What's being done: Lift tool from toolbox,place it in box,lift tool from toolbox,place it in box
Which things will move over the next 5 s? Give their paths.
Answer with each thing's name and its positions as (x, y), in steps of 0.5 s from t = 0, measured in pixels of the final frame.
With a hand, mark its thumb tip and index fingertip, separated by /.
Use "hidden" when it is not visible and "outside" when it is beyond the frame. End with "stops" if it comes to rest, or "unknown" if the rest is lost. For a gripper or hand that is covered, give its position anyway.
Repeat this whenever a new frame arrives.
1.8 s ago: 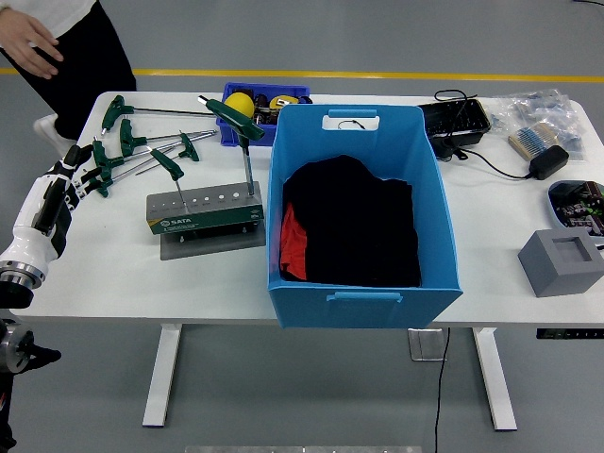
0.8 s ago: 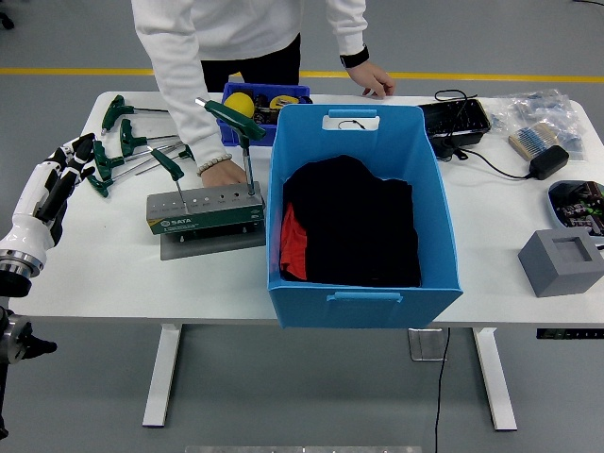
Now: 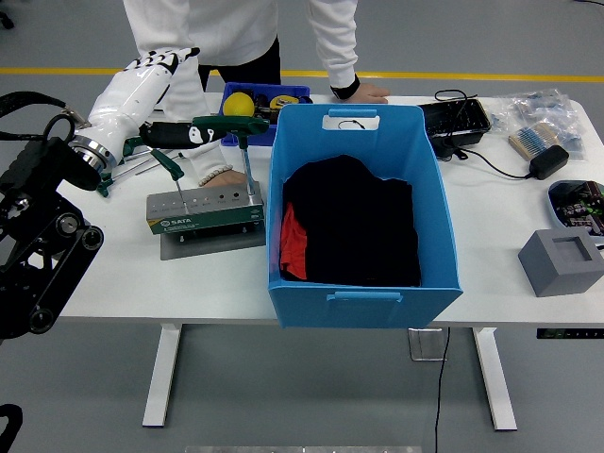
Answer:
large green T-handle hex key: (239, 150) (239, 151) (240, 151) (240, 152) (240, 153) (241, 153) (242, 151) (243, 144) (245, 123) (246, 115) (247, 123)
small green T-handle hex key: (174, 181) (174, 181) (174, 181) (174, 182) (175, 183) (176, 183) (176, 183) (175, 181) (174, 168) (198, 194) (212, 216)
grey and green metal tool stand: (208, 220) (208, 220) (208, 220) (208, 220) (208, 220) (208, 220) (208, 220) (207, 219) (208, 208) (222, 214) (224, 233)
left robot hand: (226, 132)/(199, 50) (255, 150)/(236, 79) (268, 162)/(254, 102) (263, 166)/(250, 111) (261, 169)/(245, 118) (259, 168)/(237, 122) (260, 160)/(232, 120) (262, 141)/(230, 108) (263, 109)/(231, 80) (261, 105)/(232, 74) (263, 115)/(235, 84)
human hand on the left: (253, 187)/(247, 204) (253, 187)/(247, 204) (253, 187)/(247, 204) (253, 187)/(247, 204) (253, 187)/(247, 204) (253, 187)/(247, 204) (253, 187)/(247, 204) (253, 186)/(247, 203) (254, 174)/(248, 192) (242, 157)/(248, 178) (237, 170)/(234, 186)

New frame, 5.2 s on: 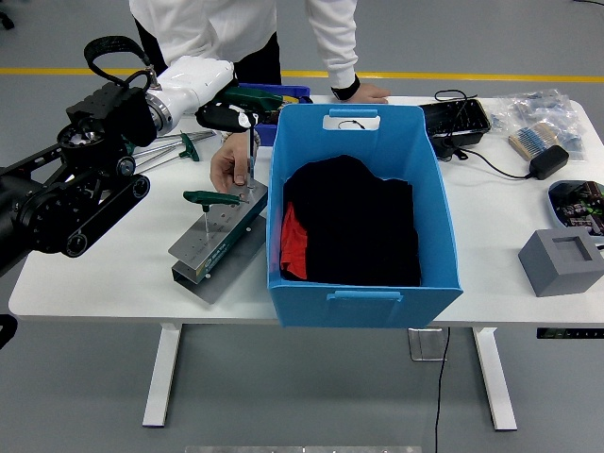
large green T-handle hex key: (247, 126) (244, 140) (243, 145) (243, 145) (244, 135) (259, 107) (290, 72) (376, 178) (372, 225) (359, 216) (349, 214)
small green T-handle hex key: (210, 215) (195, 220) (188, 225) (184, 223) (182, 215) (183, 202) (186, 196) hidden hidden hidden hidden
grey and green metal tool stand: (219, 240) (210, 243) (208, 246) (207, 242) (207, 236) (211, 227) (214, 225) stops
left robot hand: (263, 118)/(236, 87) (261, 133)/(235, 104) (260, 140)/(235, 110) (260, 142)/(235, 110) (261, 130)/(235, 97) (277, 99)/(248, 61) (310, 62)/(277, 19) (396, 161)/(373, 121) (387, 224)/(375, 185) (373, 206)/(362, 171) (380, 165)/(373, 151)
human hand on the left: (240, 182)/(226, 193) (236, 190)/(224, 196) (233, 194)/(220, 200) (232, 193)/(218, 200) (221, 193)/(231, 187) (225, 190)/(227, 189) (216, 193)/(202, 202) (221, 192)/(208, 202) stops

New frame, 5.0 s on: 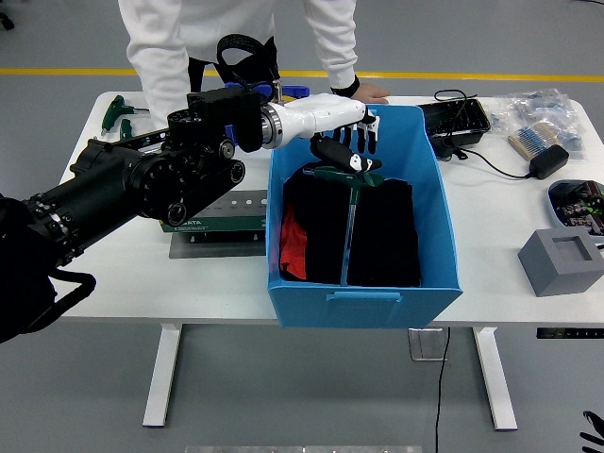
left robot hand: (380, 165)/(373, 151) (429, 112)/(434, 84) (342, 147)/(337, 119) (243, 183)/(228, 160) (217, 191)/(196, 165) (210, 194)/(187, 166) (215, 200)/(188, 168) (214, 203)/(185, 175) (216, 197)/(181, 178) (212, 191)/(181, 187) (212, 193)/(181, 195)
human hand on the left: (221, 192)/(208, 202) (221, 192)/(208, 202) (222, 193)/(208, 203) (222, 193)/(208, 203) (222, 193)/(208, 203) (222, 193)/(208, 203) (222, 193)/(208, 203) (222, 193)/(208, 203) (220, 196)/(208, 205) (195, 161)/(177, 175) (127, 94)/(106, 108)

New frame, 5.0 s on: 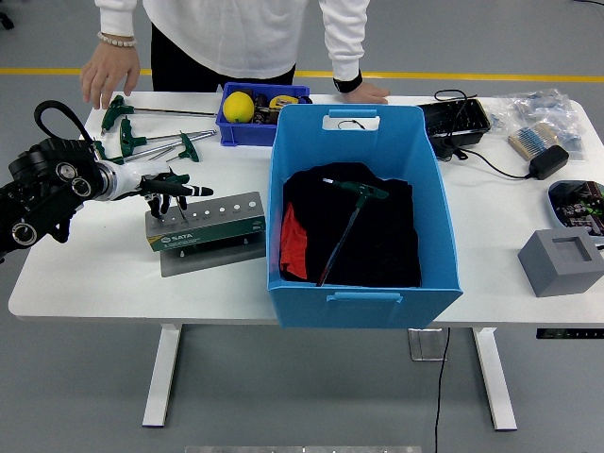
small green T-handle hex key: (176, 197) (173, 190) (175, 186) (181, 173) (188, 161) (194, 149) (201, 143) (210, 132) (275, 126) (326, 165) (355, 217)
grey and green metal tool stand: (207, 233) (205, 233) (206, 231) (211, 227) (217, 223) stops
left robot hand: (212, 193)/(181, 195) (212, 185)/(176, 189) (214, 185)/(179, 170) (214, 185)/(189, 149) (218, 174)/(197, 131) (225, 159)/(206, 116) (234, 147)/(213, 109) (244, 138)/(223, 97) (309, 132)/(290, 94) (360, 173)/(348, 133) (361, 195)/(354, 156)
human hand on the left: (127, 94)/(106, 108) (159, 93)/(141, 109) (138, 60)/(125, 71) (153, 48)/(150, 56) (149, 34)/(146, 41) (120, 16)/(116, 22) (89, 4)/(85, 8) outside outside outside outside
human hand on the right: (387, 102)/(391, 93) (387, 102)/(391, 93) (387, 102)/(391, 93) (386, 101)/(390, 93) (359, 93)/(366, 89) (254, 59)/(265, 64) (196, 35)/(210, 37) outside outside outside outside

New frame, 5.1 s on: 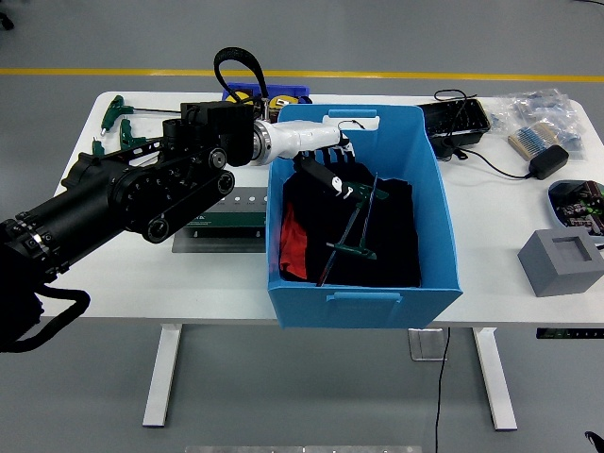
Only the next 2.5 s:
left robot hand: (359, 198)/(353, 160) (346, 193)/(344, 158) (280, 137)/(274, 94) (160, 109)/(156, 74) (66, 99)/(88, 93) (67, 101)/(109, 104)

